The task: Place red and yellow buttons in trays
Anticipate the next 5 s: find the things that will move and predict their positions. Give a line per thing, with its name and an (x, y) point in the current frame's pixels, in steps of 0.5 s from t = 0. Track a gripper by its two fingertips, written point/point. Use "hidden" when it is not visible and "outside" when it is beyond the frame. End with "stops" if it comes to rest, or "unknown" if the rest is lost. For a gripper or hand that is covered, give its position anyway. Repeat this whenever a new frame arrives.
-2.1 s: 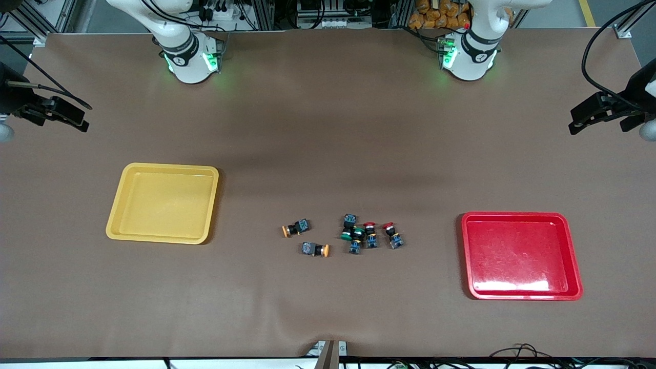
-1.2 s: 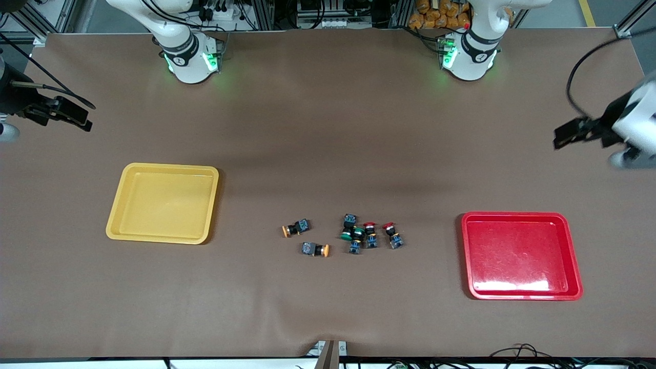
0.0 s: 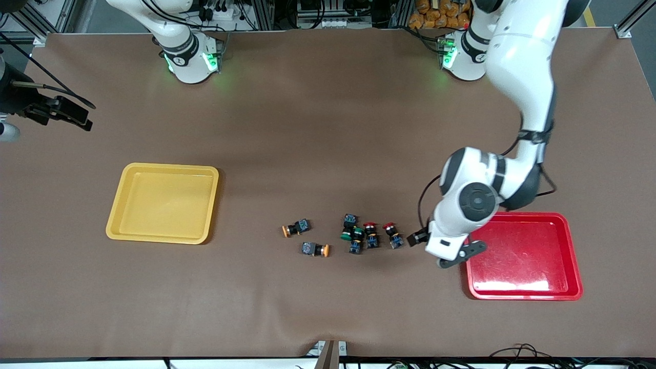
red push button: (393, 236) (392, 236) (391, 237) (390, 239) (399, 245) (443, 253) (505, 252) (533, 251) stops
yellow push button: (295, 228) (295, 228) (295, 228) (295, 228) (295, 228) (295, 228) (295, 228) (295, 228) (295, 228) (295, 228) (279, 224)
robot's left gripper: (415, 241)/(442, 229) (396, 252)/(419, 237) (378, 249)/(400, 236) (382, 248)/(395, 240) (395, 254)/(403, 249) (441, 264)/(450, 259) (502, 260)/(512, 259) (529, 256)/(540, 256) (520, 259)/(545, 260) (483, 268)/(512, 264) (430, 262)/(458, 255)
robot's right gripper: (50, 122)/(89, 127) (50, 122)/(90, 127) (50, 122)/(89, 127) (50, 122)/(89, 127) (50, 122)/(89, 127) (69, 147)/(105, 152) (119, 188)/(146, 203) (195, 207)/(206, 235) (257, 218)/(259, 248) (288, 218)/(291, 245) (289, 220)/(292, 239)

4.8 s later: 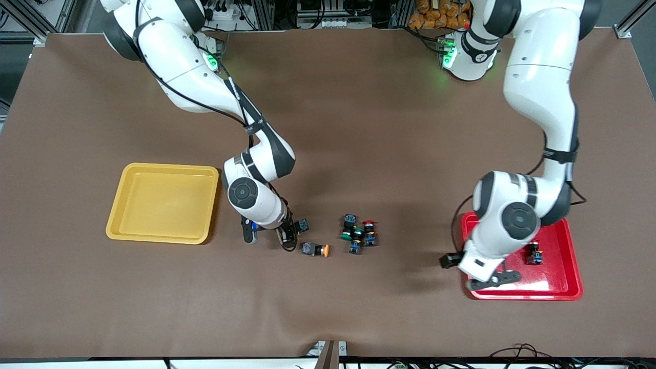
red push button: (370, 235) (370, 235) (370, 235) (370, 235) hidden hidden (399, 252) (450, 267) (486, 267) (502, 264) (495, 262)
yellow push button: (295, 228) (242, 215) (188, 203) (132, 191) (146, 199) (158, 209) hidden (158, 209) stops
robot's left gripper: (447, 266)/(475, 259) (395, 250)/(423, 243) (366, 232)/(393, 227) (365, 229)/(391, 224) (366, 228)/(389, 224) (373, 231)/(386, 228) (394, 244)/(406, 241) (446, 261)/(459, 257) (487, 261)/(500, 258) (495, 259)/(507, 254) (491, 261)/(512, 253)
robot's right gripper: (290, 216)/(294, 240) (273, 227)/(276, 238) (180, 209)/(188, 218) (123, 196)/(132, 201) (129, 196)/(142, 203) (156, 196)/(172, 217) (210, 210)/(214, 240) (266, 242)/(258, 272) (296, 245)/(289, 273) (309, 239)/(303, 267) (311, 235)/(307, 260)

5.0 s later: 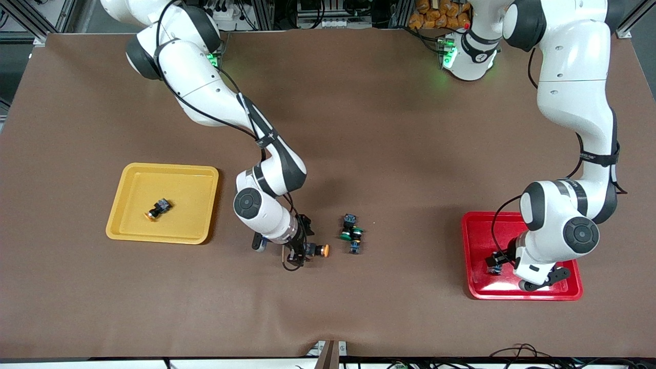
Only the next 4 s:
yellow push button: (316, 249) (306, 248) (247, 226) (196, 209) (179, 207) (182, 211) stops
robot's left gripper: (491, 261)/(512, 253) (500, 267)/(529, 258) (522, 266)/(554, 256) (532, 232)/(569, 225) (556, 195)/(599, 191) (559, 176)/(603, 173) (559, 174)/(604, 172) (563, 171)/(608, 168) (563, 170)/(608, 168)
robot's right gripper: (311, 235)/(307, 260) (303, 241)/(302, 253) (239, 224)/(245, 236) (174, 212)/(184, 219) (163, 202)/(177, 211) (143, 207)/(168, 221) (77, 195)/(106, 206) (37, 153)/(70, 164) (33, 117)/(67, 126)

